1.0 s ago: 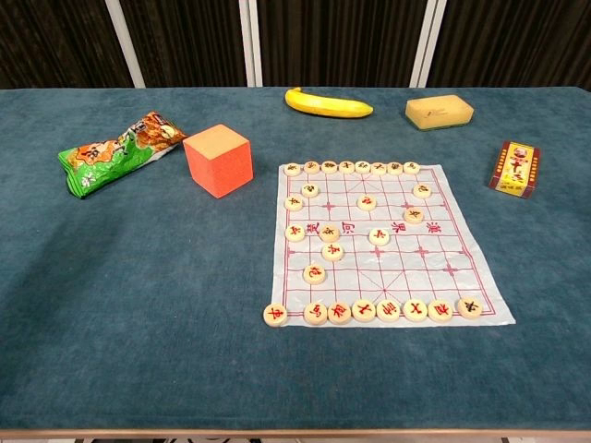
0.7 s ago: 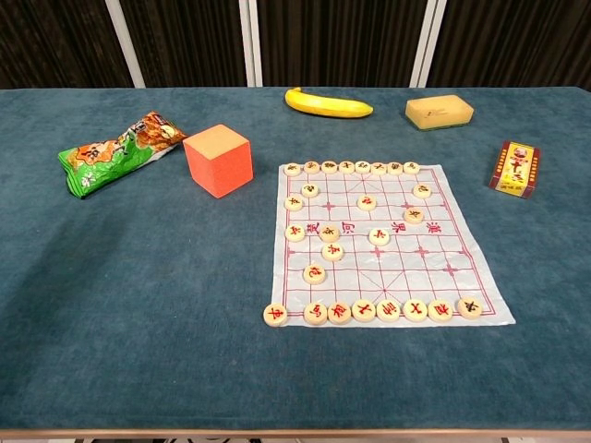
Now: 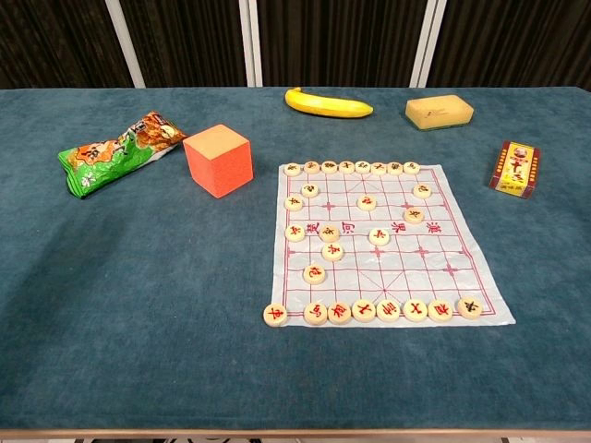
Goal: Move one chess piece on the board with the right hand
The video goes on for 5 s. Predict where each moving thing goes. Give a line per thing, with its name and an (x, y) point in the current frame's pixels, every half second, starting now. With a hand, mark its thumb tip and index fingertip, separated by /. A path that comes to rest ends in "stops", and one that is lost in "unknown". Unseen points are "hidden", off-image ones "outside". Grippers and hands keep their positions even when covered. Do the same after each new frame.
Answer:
round chess piece with red character: (379, 237) (379, 237) (379, 237) (379, 237) (379, 237) (379, 237) (379, 237) (379, 237) (379, 237) (376, 238) (378, 219)
right robot hand: outside outside (512, 156)/(466, 61) (443, 216)/(424, 180) (410, 240)/(400, 211) (399, 243)/(391, 219) (393, 244)/(386, 222) (386, 244)/(381, 225) (379, 245)/(376, 227) (376, 248)/(373, 229) (378, 228)/(375, 209)

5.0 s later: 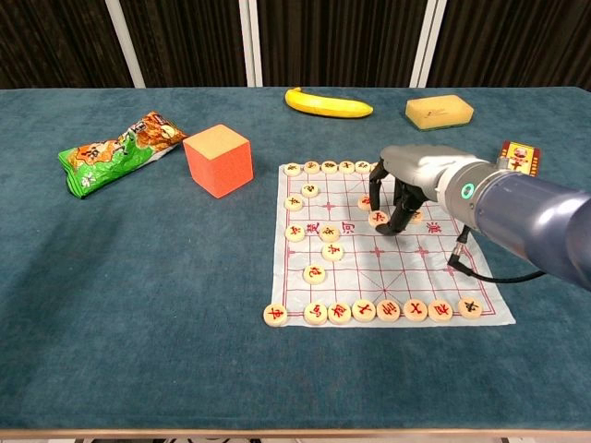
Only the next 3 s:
right robot hand: (378, 228)/(375, 209) (376, 221)/(374, 203) (374, 221)/(372, 203) (374, 219)/(369, 201) (380, 205)/(369, 172) (388, 182)/(370, 130) outside

